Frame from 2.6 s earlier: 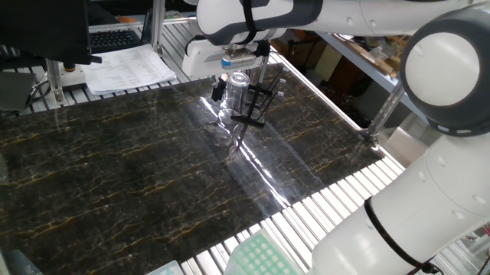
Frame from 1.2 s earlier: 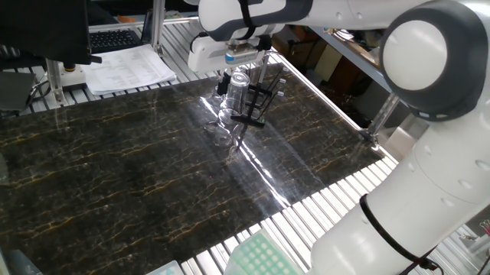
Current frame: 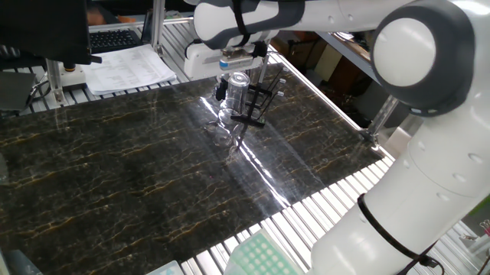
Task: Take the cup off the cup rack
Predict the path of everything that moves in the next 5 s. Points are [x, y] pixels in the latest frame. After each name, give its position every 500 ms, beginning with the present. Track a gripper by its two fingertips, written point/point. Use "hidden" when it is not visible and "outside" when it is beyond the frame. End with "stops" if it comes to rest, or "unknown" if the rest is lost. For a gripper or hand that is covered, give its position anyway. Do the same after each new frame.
gripper: [221, 98]/[221, 98] [221, 98]/[221, 98] [221, 98]/[221, 98] [223, 93]/[223, 93] [227, 87]/[227, 87] [229, 83]/[229, 83] [234, 78]/[234, 78] [234, 78]/[234, 78] [233, 79]/[233, 79] [234, 79]/[234, 79] [236, 76]/[236, 76]

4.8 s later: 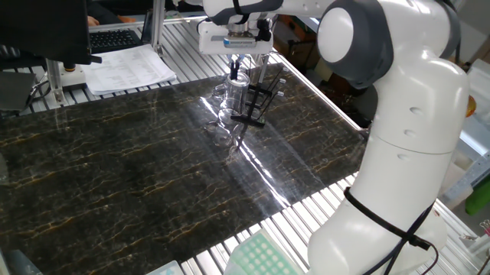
gripper: [234, 78]/[234, 78] [239, 74]/[239, 74] [241, 72]/[241, 72] [241, 72]/[241, 72] [242, 68]/[242, 68] [241, 68]/[241, 68] [238, 69]/[238, 69] [241, 72]/[241, 72] stops

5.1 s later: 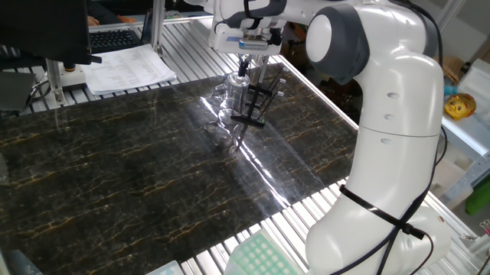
gripper: [241, 75]/[241, 75] [241, 75]/[241, 75] [241, 75]/[241, 75] [241, 75]/[241, 75] [241, 75]/[241, 75] [250, 76]/[226, 76] [250, 76]/[226, 77] [249, 77]/[225, 78] [249, 78]/[225, 79] stops

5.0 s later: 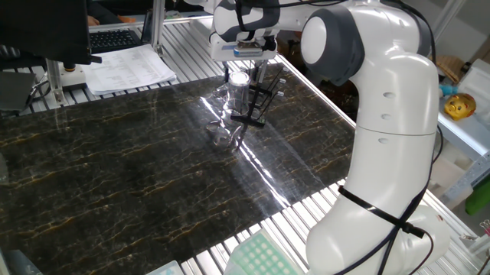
clear glass mug: [234, 98] [232, 98] [232, 98] [233, 98] [234, 98] [234, 98] [234, 96] [234, 91] [234, 86] [235, 79] [235, 72]
gripper: [252, 79]/[228, 81] [251, 79]/[227, 81] [251, 80]/[226, 82] [250, 80]/[226, 82] [250, 80]/[226, 83] [250, 80]/[226, 83] [249, 80]/[228, 82] [248, 76]/[229, 79] [248, 70]/[228, 74] [249, 64]/[229, 67] [252, 53]/[231, 56]

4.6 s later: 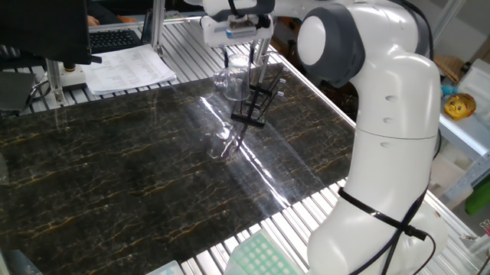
clear glass mug: [235, 77] [235, 71] [235, 64] [233, 64] [228, 65] [221, 71] [212, 82] [205, 92] [203, 102] [201, 107] [200, 108]
gripper: [249, 62]/[229, 66] [252, 51]/[231, 55] [251, 46]/[230, 49] [249, 47]/[228, 50] [244, 47]/[221, 48] [239, 51]/[216, 52] [227, 65]/[204, 65] [222, 77]/[199, 78] [219, 87]/[197, 88] [217, 93]/[195, 94] [216, 94]/[195, 95]

